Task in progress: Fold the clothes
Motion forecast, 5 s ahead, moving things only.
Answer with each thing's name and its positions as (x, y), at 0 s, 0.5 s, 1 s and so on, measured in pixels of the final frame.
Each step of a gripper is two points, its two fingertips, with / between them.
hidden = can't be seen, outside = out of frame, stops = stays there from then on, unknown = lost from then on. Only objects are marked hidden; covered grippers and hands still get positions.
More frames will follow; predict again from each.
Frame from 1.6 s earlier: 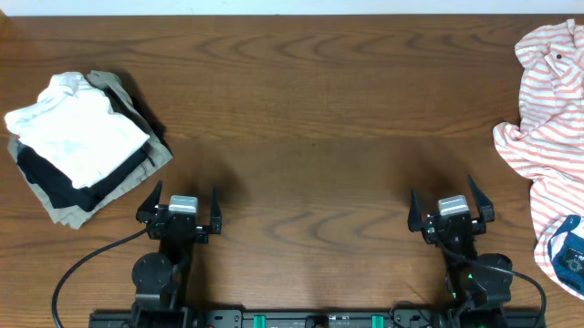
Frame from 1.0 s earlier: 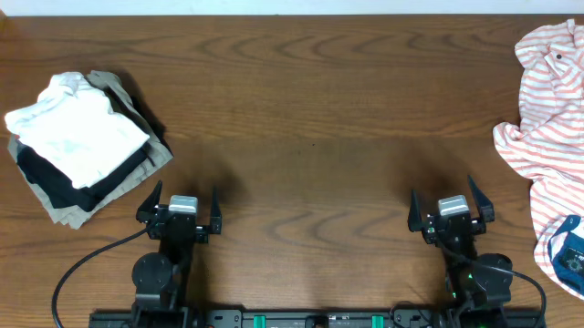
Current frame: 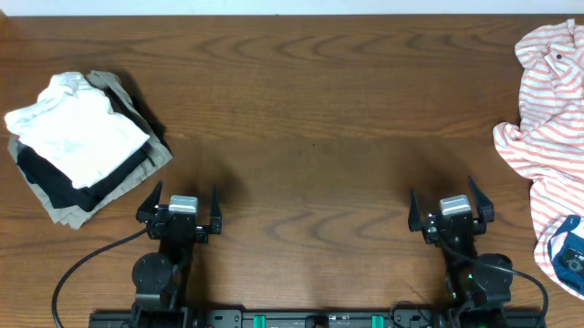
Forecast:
red-and-white striped shirt: (553, 150) (553, 150) (553, 150) (553, 150) (553, 150) (553, 150) (553, 149) (535, 143) (512, 136) (468, 131) (420, 130)
robot's left gripper: (164, 182)/(214, 188) (164, 182)/(214, 188) (164, 183)/(214, 187) (156, 170)/(207, 172) (166, 166)/(216, 167) stops
robot's right gripper: (413, 188)/(464, 177) (413, 188)/(464, 177) (415, 186)/(466, 178) (441, 175)/(497, 177) (441, 153)/(495, 156) (539, 186)/(582, 218) (534, 219)/(565, 245) (541, 234)/(542, 235) (509, 162)/(509, 162) (359, 130)/(360, 130) (305, 113)/(341, 100)

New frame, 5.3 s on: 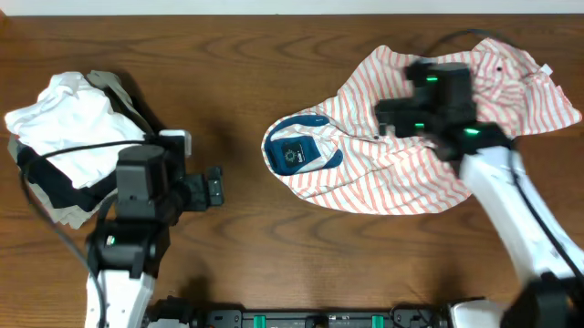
red-and-white striped shirt: (416, 130) (416, 130) (416, 130) (416, 130) (356, 125) stops
robot's left gripper: (175, 169)/(223, 170) (215, 163)/(253, 163) (255, 149)/(284, 154) (266, 151)/(267, 151) (192, 129)/(203, 127) (200, 159)/(231, 146) (232, 171)/(267, 169) (239, 173)/(275, 173) (256, 172)/(293, 179) (260, 168)/(290, 180) (260, 171)/(292, 186)
robot's right gripper: (377, 109)/(419, 105) (408, 120)/(454, 120) (409, 126)/(453, 125) (417, 126)/(446, 125) (435, 124)/(468, 128) (478, 129)/(513, 141) (468, 140)/(502, 152) (465, 139)/(497, 151) (461, 142)/(494, 154) stops

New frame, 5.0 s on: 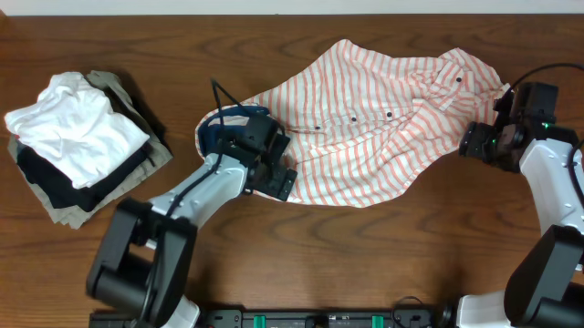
robot's left gripper: (260, 171)/(292, 186) (275, 166)/(307, 184) (278, 177)/(302, 191) (288, 183)/(289, 183) (270, 196)/(271, 196) (263, 200)/(264, 200) (246, 176)/(246, 177) (246, 177)/(246, 177) (246, 177)/(246, 177) (246, 176)/(246, 177) (224, 160)/(225, 160)
robot's right gripper: (461, 143)/(493, 154) (461, 143)/(493, 154) (461, 145)/(492, 156) (461, 145)/(492, 156) (465, 139)/(495, 150) (493, 125)/(520, 136) (482, 126)/(508, 136) (476, 108)/(501, 117) (476, 104)/(498, 112) (482, 114)/(482, 114) (520, 119)/(520, 119)

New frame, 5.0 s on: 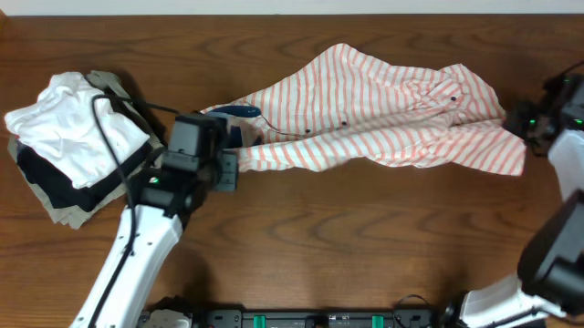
red-and-white striped shirt: (363, 118) (361, 125) (359, 132) (357, 143) (355, 157) (354, 164) (354, 164) (354, 164) (355, 160) (359, 150) (359, 150)
robot's left gripper: (224, 160)/(225, 160) (221, 160)/(222, 160) (206, 160)/(207, 160) (207, 197)/(208, 197) (198, 201)/(221, 200) (202, 157)/(228, 156) (217, 118)/(240, 118) (248, 123)/(263, 124) (258, 120)/(272, 122) (264, 103)/(270, 104) (257, 98)/(278, 101)
robot's right gripper: (520, 119)/(520, 119) (511, 165)/(512, 165) (505, 198)/(505, 198) (519, 207)/(519, 207) (505, 217)/(511, 221) (510, 194)/(519, 202) (527, 122)/(527, 122) (472, 124)/(472, 124) (477, 117)/(477, 117) (498, 113)/(499, 113) (490, 109)/(502, 114)

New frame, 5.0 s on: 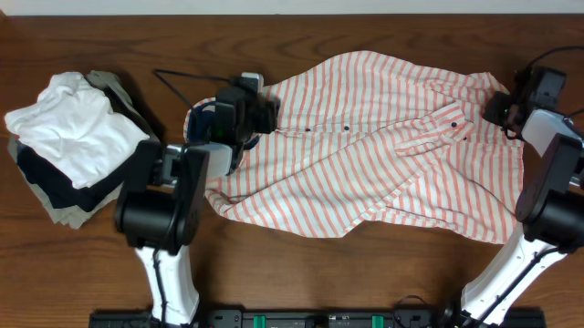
robot's left gripper: (257, 98)/(278, 101) (218, 86)/(258, 86) (227, 59)/(266, 73) (257, 77)/(284, 102) (259, 76)/(286, 101) (276, 91)/(277, 91) (274, 73)/(274, 74) (266, 62)/(286, 75) (278, 72)/(297, 85) (281, 76)/(296, 88) (289, 78)/(289, 78)
robot's right gripper: (490, 109)/(502, 114) (486, 119)/(504, 128) (497, 106)/(518, 115) (484, 106)/(506, 115) (484, 106)/(505, 115) (483, 104)/(502, 111) (486, 87)/(507, 93) (464, 84)/(485, 89) (465, 76)/(489, 81) (462, 81)/(482, 85) (471, 84)/(471, 84)

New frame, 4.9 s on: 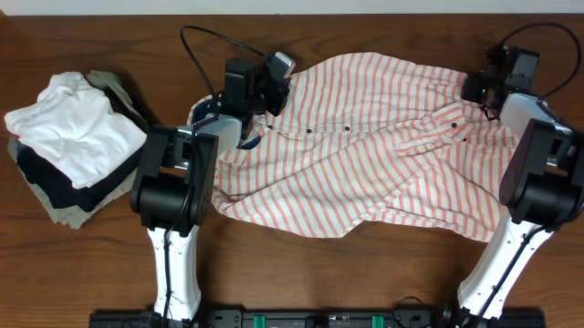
red-and-white striped shirt: (359, 150) (359, 152) (359, 158) (358, 164) (358, 164) (358, 164) (358, 164) (357, 164) (350, 165) (345, 168) (345, 169)
robot's left gripper: (289, 77)/(289, 78) (286, 82)/(286, 83) (275, 117)/(276, 117) (268, 76)/(294, 87) (292, 76)/(322, 90) (304, 63)/(333, 76) (309, 79)/(329, 92) (317, 95)/(318, 95) (298, 88)/(299, 89) (288, 99)/(289, 99) (283, 109)/(284, 110)
robot's right gripper: (470, 83)/(472, 83) (480, 80)/(480, 80) (490, 123)/(490, 123) (494, 141)/(494, 141) (467, 142)/(467, 142) (462, 140)/(462, 140) (462, 138)/(462, 138) (463, 138)/(463, 138) (471, 140)/(471, 140) (480, 146)/(480, 146) (496, 152)/(496, 152)

